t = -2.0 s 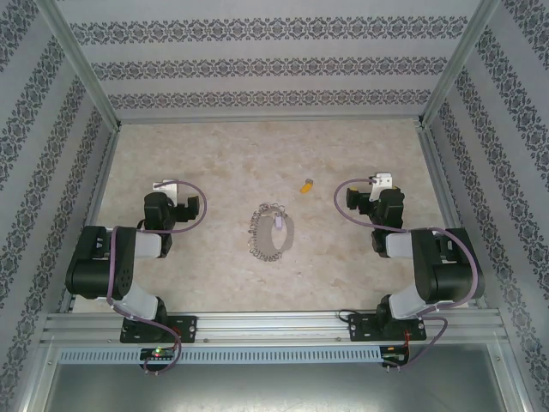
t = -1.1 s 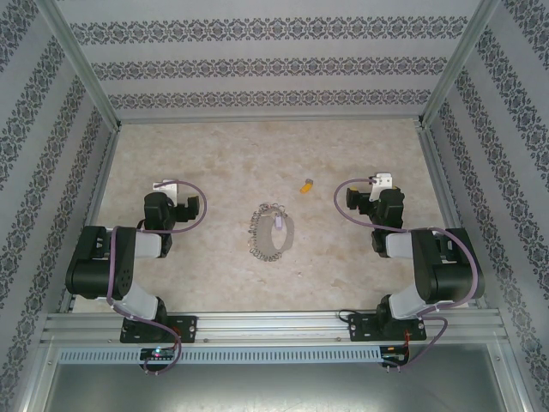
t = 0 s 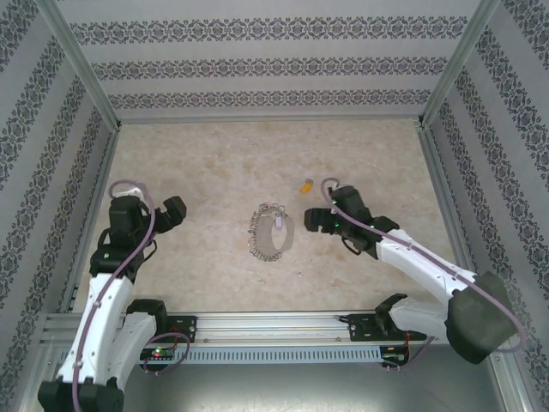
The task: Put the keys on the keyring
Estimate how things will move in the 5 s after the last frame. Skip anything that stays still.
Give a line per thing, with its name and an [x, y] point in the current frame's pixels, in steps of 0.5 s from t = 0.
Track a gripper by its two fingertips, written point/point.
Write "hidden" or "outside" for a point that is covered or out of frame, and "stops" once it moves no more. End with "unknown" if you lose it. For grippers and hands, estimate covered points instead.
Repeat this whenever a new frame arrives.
metal plate with keyrings: [271, 233] [271, 233] [271, 233] [271, 233] [270, 233] [269, 233] [270, 232] [273, 230] [276, 227] [283, 226] [286, 220]
robot's left gripper: [151, 214]/[179, 202] [175, 237]/[200, 225] [196, 238]/[220, 229] [237, 234]/[257, 229] [249, 233]/[269, 226] [247, 234]/[262, 229] [251, 234]/[262, 232] [256, 233]/[259, 233] [262, 224]/[263, 224] [268, 224]/[268, 224] [272, 217]/[272, 217]
robot's right gripper: [311, 216]/[337, 217] [289, 232]/[312, 230] [288, 231]/[305, 230] [287, 223]/[303, 224] [282, 219]/[294, 222] [280, 225]/[292, 228] [278, 223]/[289, 226] [276, 222]/[286, 225] [283, 221]/[295, 224] [291, 227]/[305, 233] [289, 220]/[299, 227]

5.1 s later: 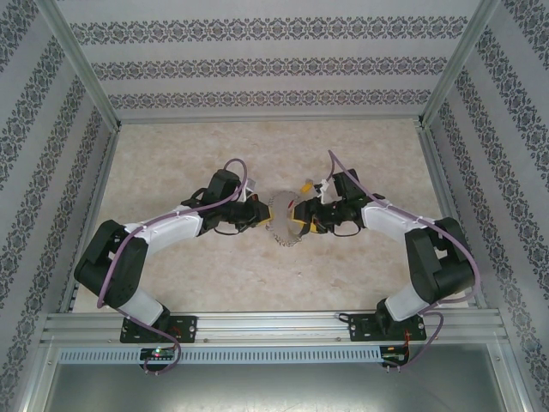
metal plate with keyrings: [287, 219] [287, 218] [290, 218] [289, 226] [292, 231] [290, 229] [289, 230] [275, 230] [277, 233] [284, 233] [290, 234]
robot's left gripper: [272, 217]/[273, 217] [262, 226]/[276, 217] [228, 187]/[249, 180] [237, 185]/[250, 208] [269, 218]/[270, 241] [287, 219]/[287, 225] [287, 218]/[287, 224] [281, 210]/[281, 215] [281, 211]/[281, 215] [281, 204]/[281, 209] [274, 198]/[273, 224]
robot's right gripper: [291, 219]/[299, 225] [295, 215]/[295, 215] [298, 217]/[298, 217] [300, 224]/[300, 224] [299, 227]/[299, 226] [301, 226]/[301, 225] [307, 229]/[307, 216] [306, 227]/[306, 222] [299, 241]/[299, 227] [289, 231]/[289, 231] [302, 221]/[302, 220]

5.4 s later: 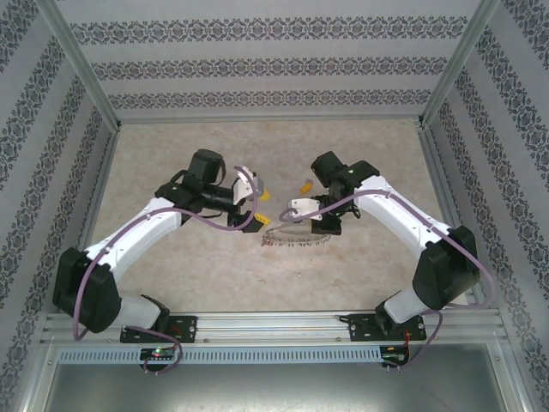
metal plate with keyrings: [296, 234] [299, 231] [300, 227] [299, 226] [301, 221] [302, 220] [298, 229] [296, 224] [278, 205] [233, 194] [221, 200]
robot's left gripper: [269, 200]/[270, 222] [289, 214]/[288, 227] [293, 216]/[292, 222] [294, 218]/[294, 219] [290, 210]/[290, 211] [292, 203]/[291, 219] [292, 208]/[291, 222] [293, 221]/[293, 221] [272, 194]/[272, 195] [230, 185]/[230, 185] [215, 192]/[216, 192]
robot's right gripper: [313, 230]/[313, 230] [317, 227]/[317, 227] [314, 224]/[314, 224] [311, 228]/[311, 220] [314, 223]/[314, 216] [311, 220]/[311, 220] [310, 226]/[310, 226] [310, 225]/[310, 224] [310, 202]/[329, 178] [324, 174]/[341, 180] [304, 174]/[316, 179]

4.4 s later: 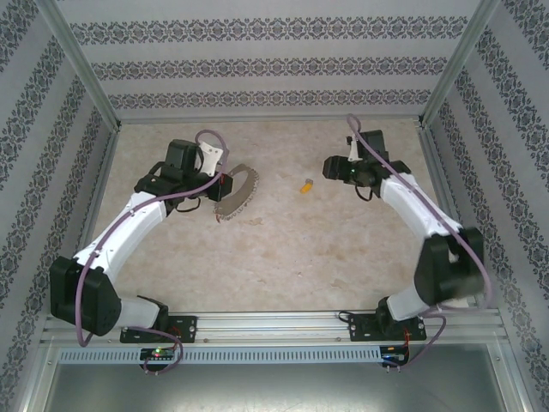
metal plate with keyrings: [236, 192] [221, 199] [218, 203] [221, 207] [225, 208] [231, 208] [234, 208] [234, 208] [235, 208] [235, 207] [236, 213]
key with yellow tag: [307, 185] [307, 185] [307, 185] [306, 208] [306, 223] [306, 224] [308, 223] [309, 219] [310, 218] [298, 219] [293, 223]
robot's left gripper: [233, 183]/[234, 183] [217, 190]/[218, 190] [213, 194]/[214, 194] [216, 196]/[217, 196] [220, 196]/[220, 196] [226, 197]/[226, 197] [229, 198]/[230, 198] [229, 197]/[230, 197] [229, 197]/[230, 198] [230, 197]/[230, 197] [231, 204]/[231, 204]
robot's right gripper: [328, 169]/[347, 172] [305, 174]/[318, 180] [304, 182]/[316, 184] [305, 194]/[311, 194] [308, 219]/[319, 218] [304, 222]/[311, 220] [313, 220]/[318, 218] [314, 215]/[318, 214] [314, 214]/[314, 214] [299, 215]/[299, 215] [292, 224]/[292, 224]

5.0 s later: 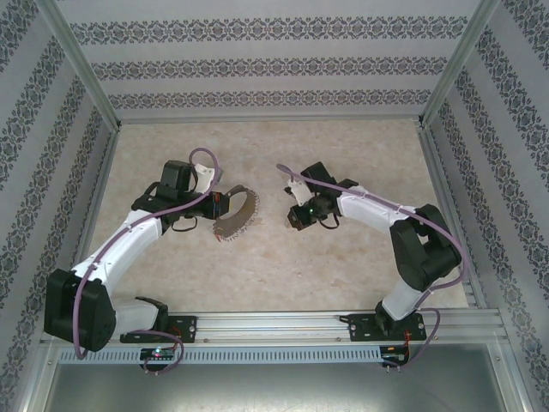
metal plate with keyrings: [236, 213] [233, 212] [231, 211] [232, 210] [237, 219] [250, 224] [260, 232] [255, 233] stops
key with yellow tag: [293, 223] [293, 223] [290, 223] [293, 222] [295, 223] [307, 220] hidden hidden [296, 227] [291, 228] [288, 229]
robot's left gripper: [231, 204]/[231, 204] [228, 203]/[229, 203] [227, 202]/[228, 202] [225, 200]/[225, 201] [229, 210]/[230, 210] [236, 214]/[237, 214] [257, 228]/[257, 228] [246, 221]/[246, 221] [225, 227]/[235, 226] [266, 216]/[270, 227] [287, 224]/[287, 233]
robot's right gripper: [291, 222]/[291, 222] [288, 221]/[296, 218] [294, 231]/[300, 226] [294, 222]/[294, 222] [295, 220]/[295, 220] [301, 216]/[301, 216] [318, 203]/[318, 203] [311, 207]/[311, 207] [305, 224]/[305, 224] [292, 228]/[292, 228] [291, 228]/[291, 228]

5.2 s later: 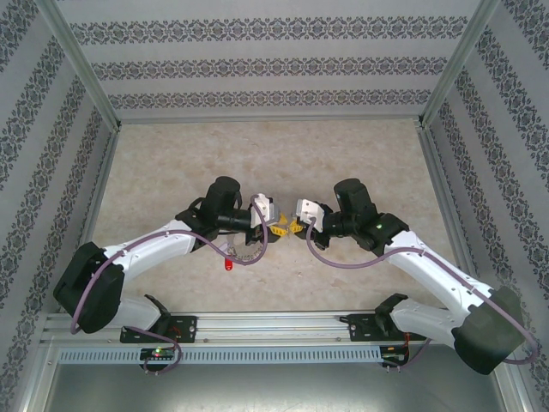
key with yellow tag: [287, 230] [288, 229] [290, 228] [290, 228] [290, 228] [291, 229] [294, 231] [293, 229] [292, 228] [294, 225] [300, 219]
robot's left gripper: [287, 223]/[287, 233] [287, 228]/[287, 228] [291, 224]/[291, 225] [291, 225]/[291, 225] [291, 225]/[291, 225] [292, 225]/[292, 225] [292, 225]/[292, 226] [292, 226]/[292, 226] [292, 226]/[292, 227] [282, 215]/[284, 229] [255, 218]/[262, 229]
robot's right gripper: [291, 228]/[291, 228] [291, 228]/[292, 227] [296, 227]/[298, 219] [293, 230]/[294, 224] [293, 229]/[294, 224] [294, 227]/[294, 225] [294, 228]/[295, 223] [294, 225]/[294, 225] [293, 226]/[293, 226] [296, 222]/[296, 222] [303, 220]/[303, 220]

